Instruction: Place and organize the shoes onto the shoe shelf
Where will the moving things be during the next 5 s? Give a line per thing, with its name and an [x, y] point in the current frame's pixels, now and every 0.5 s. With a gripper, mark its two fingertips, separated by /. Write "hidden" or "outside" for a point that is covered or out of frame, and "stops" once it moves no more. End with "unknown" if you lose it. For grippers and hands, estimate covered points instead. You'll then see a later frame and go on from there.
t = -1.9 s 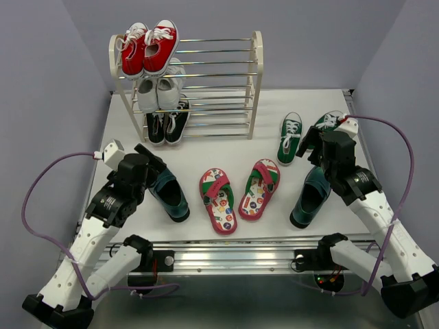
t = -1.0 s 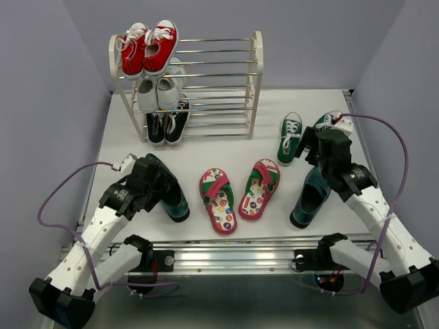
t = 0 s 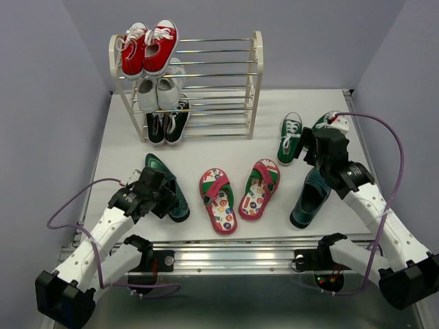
dark green loafer: [167, 188] [167, 188] [195, 178] [201, 161] [203, 154] [203, 147] [203, 139] [199, 127] [198, 122] [200, 114] [200, 119]
robot's left gripper: [171, 208]/[177, 199] [174, 204]/[174, 204] [181, 188]/[181, 188] [186, 175]/[186, 175] [192, 164]/[192, 164] [192, 160]/[192, 160] [194, 152]/[194, 152] [191, 140]/[191, 140] [190, 134]/[190, 134] [191, 128]/[191, 128] [193, 129]/[193, 129]

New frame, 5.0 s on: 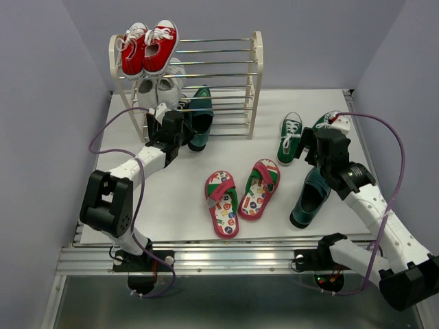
dark green loafer: [312, 195] [312, 195] [312, 195] [312, 195] [312, 195] [312, 195] [312, 195] [315, 187] [303, 171] [263, 181] [249, 166]
robot's left gripper: [193, 129]/[193, 129] [193, 129]/[193, 129] [191, 123]/[196, 119] [183, 124]/[197, 111] [183, 128]/[199, 116] [173, 142]/[191, 131] [169, 150]/[188, 140] [168, 151]/[186, 140] stops
robot's right gripper: [299, 146]/[324, 153] [299, 146]/[324, 152] [300, 145]/[325, 153] [298, 159]/[322, 167] [294, 177]/[318, 186] [287, 198]/[311, 206] [295, 210]/[303, 212] [300, 204]/[300, 204] [292, 186]/[293, 186] [261, 198]/[261, 198] [244, 181]/[244, 180]

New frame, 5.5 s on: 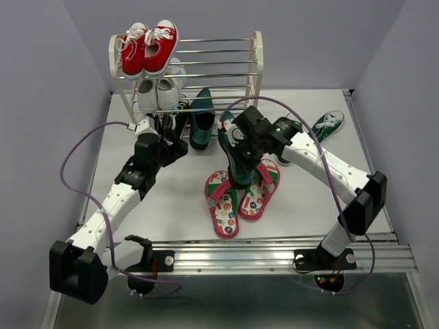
dark green loafer: [235, 151] [235, 142] [233, 132] [230, 124] [231, 116] [229, 114] [228, 115] stops
robot's left gripper: [166, 153]/[185, 143] [166, 152]/[185, 142] [166, 152]/[185, 142] [165, 155]/[183, 144] [162, 155]/[181, 144] [162, 156]/[180, 145] [160, 155]/[179, 143] [160, 155]/[179, 144] [162, 155]/[180, 143] [177, 151]/[194, 141] [188, 137]/[205, 128]
robot's right gripper: [238, 172]/[238, 172] [236, 166]/[236, 165] [232, 155]/[233, 155] [230, 142]/[230, 142] [229, 136]/[229, 136] [227, 134]/[227, 134] [227, 136]/[227, 136] [220, 129]/[229, 122] [215, 128]/[234, 116] [233, 138]/[256, 131] [251, 146]/[275, 141]

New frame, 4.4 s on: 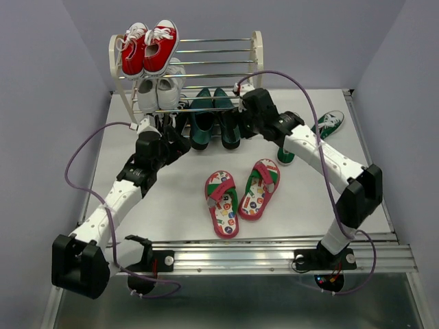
robot's left gripper: [173, 152]/[190, 141] [188, 139]/[204, 129] [193, 137]/[209, 128] [205, 128]/[205, 127] [204, 128]/[204, 128] [197, 131]/[203, 128] [198, 129]/[217, 123] [196, 182]/[215, 177] [202, 218]/[221, 213] [204, 210]/[218, 206] [211, 207]/[217, 205]
robot's right gripper: [228, 134]/[249, 125] [249, 146]/[273, 141] [255, 144]/[279, 140] [256, 145]/[280, 141] [252, 144]/[276, 140] [250, 144]/[273, 139] [257, 146]/[282, 144] [269, 165]/[294, 165] [271, 170]/[295, 171] stops

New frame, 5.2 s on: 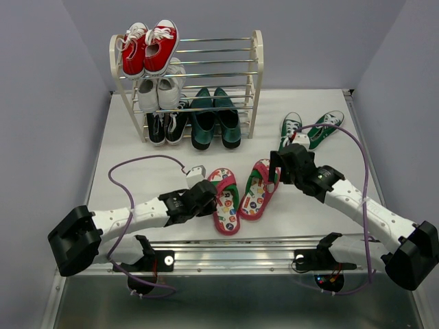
pink patterned flip-flop: [224, 201] [217, 197] [215, 184] [228, 151] [225, 127] [222, 112] [215, 103] [208, 95] [204, 94] [199, 97] [198, 97]
robot's left gripper: [214, 205]/[214, 205] [209, 196]/[209, 196] [208, 183]/[208, 183] [220, 150]/[220, 150] [218, 124]/[218, 124] [214, 107]/[214, 107] [207, 97]/[207, 97] [199, 91]/[199, 91] [197, 91]/[197, 91] [186, 91]/[203, 95] [188, 91]/[212, 97]
robot's right gripper: [272, 172]/[296, 172] [273, 171]/[297, 172] [273, 171]/[298, 171] [274, 169]/[298, 169] [271, 168]/[296, 167] [269, 167]/[293, 166] [268, 166]/[292, 164] [268, 166]/[292, 164] [268, 167]/[292, 164] [267, 167]/[291, 164] [254, 136]/[279, 133]

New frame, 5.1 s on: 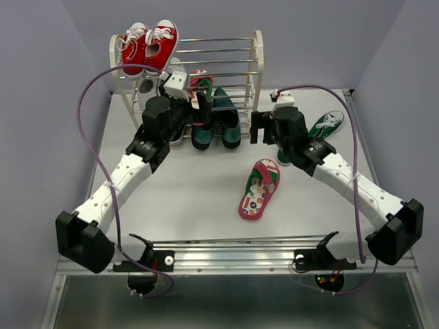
robot's left gripper: [187, 95]/[211, 101] [189, 133]/[211, 136] [193, 134]/[208, 135] [197, 123]/[204, 123] [196, 117]/[202, 117] [187, 118]/[208, 117] [175, 141]/[196, 139] [166, 150]/[187, 145] stops
robot's right gripper: [252, 128]/[277, 125] [246, 94]/[267, 90] [251, 88]/[257, 86] [251, 87]/[255, 86] [251, 87]/[255, 86] [245, 93]/[264, 87] [258, 114]/[283, 111] [266, 182]/[288, 184] [254, 197]/[273, 200] [262, 195]/[271, 198] [263, 185]/[263, 185]

